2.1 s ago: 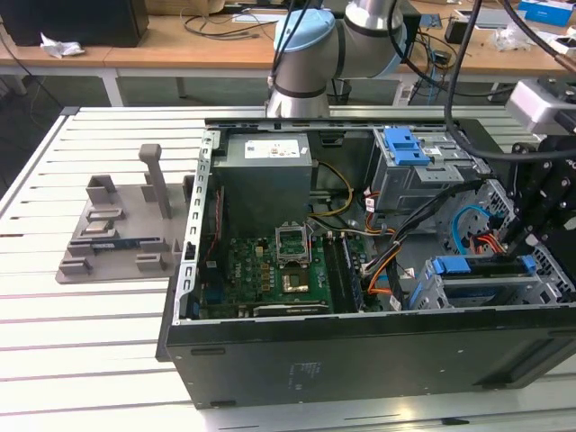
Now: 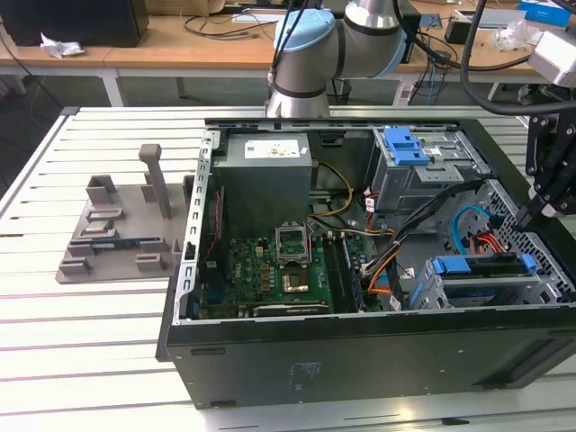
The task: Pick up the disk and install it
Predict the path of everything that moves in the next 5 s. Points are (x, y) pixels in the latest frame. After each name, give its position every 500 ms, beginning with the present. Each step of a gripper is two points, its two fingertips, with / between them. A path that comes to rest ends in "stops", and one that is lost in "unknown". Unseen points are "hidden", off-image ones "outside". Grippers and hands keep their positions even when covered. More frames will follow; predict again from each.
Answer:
gripper: (530, 224)/(531, 224) (529, 222)/(532, 226) (522, 212)/(540, 235) (511, 210)/(528, 232) (493, 200)/(509, 221) (492, 203)/(508, 224) (490, 209)/(505, 229) (491, 211)/(503, 227) (495, 217)/(498, 221) stops

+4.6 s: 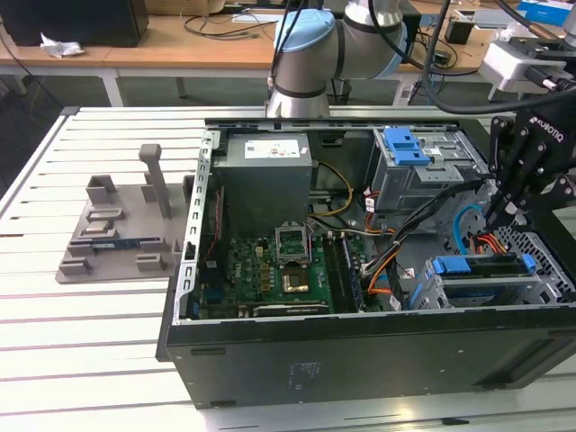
blue SATA cable: (472, 223) (470, 225) (468, 228) (466, 231) (466, 233) (468, 235) stops
gripper: (495, 218)/(497, 222) (492, 221)/(495, 225) (487, 228)/(489, 232) (485, 234)/(488, 238) (487, 241)/(490, 245) (488, 245)/(491, 250) (489, 249)/(491, 254) stops

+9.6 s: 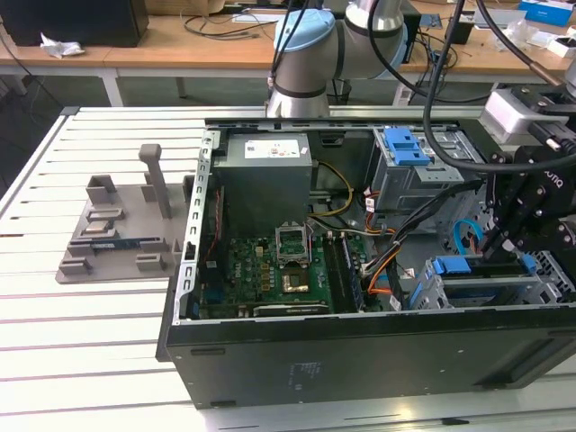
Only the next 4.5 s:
gripper: (491, 251)/(494, 255) (490, 251)/(493, 256) (490, 252)/(493, 256) (490, 252)/(493, 256) (488, 255)/(491, 259) (487, 255)/(490, 259) (490, 246)/(497, 256) (500, 239)/(501, 240) (507, 229)/(508, 230) (508, 228)/(508, 229)

